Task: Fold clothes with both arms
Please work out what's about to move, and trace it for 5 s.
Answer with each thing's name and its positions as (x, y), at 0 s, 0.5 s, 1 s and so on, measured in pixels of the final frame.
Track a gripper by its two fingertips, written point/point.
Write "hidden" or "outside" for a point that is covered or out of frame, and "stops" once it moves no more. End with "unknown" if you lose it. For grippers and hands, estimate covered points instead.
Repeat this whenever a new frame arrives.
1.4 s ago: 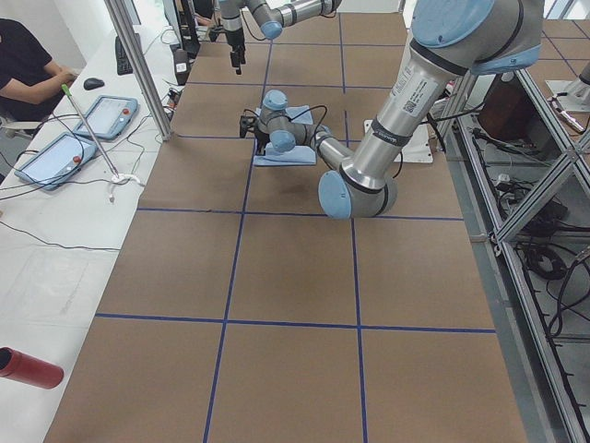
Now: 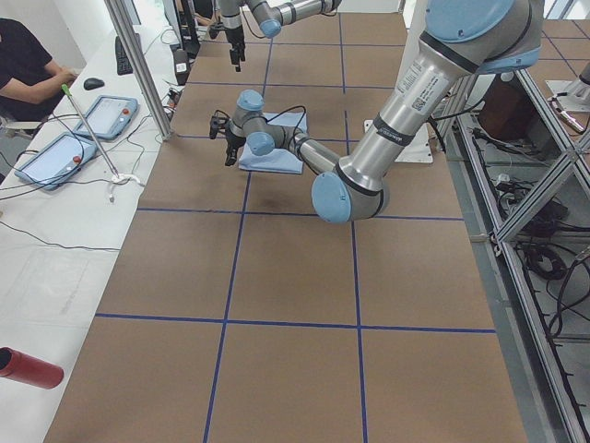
robot's left gripper: (228, 165)/(229, 155) (198, 186)/(205, 167) (185, 210)/(199, 191) (205, 259)/(223, 234) (221, 299)/(241, 273) (224, 330)/(243, 302) (230, 322)/(246, 293) (231, 319)/(247, 290) (232, 318)/(244, 287) stops
robot's right gripper: (240, 72)/(244, 62) (233, 51)/(237, 42) (247, 23)/(248, 15) (274, 6)/(273, 0) (288, 4)/outside (293, 8)/(292, 2) (297, 8)/(298, 1) (293, 7)/outside stops

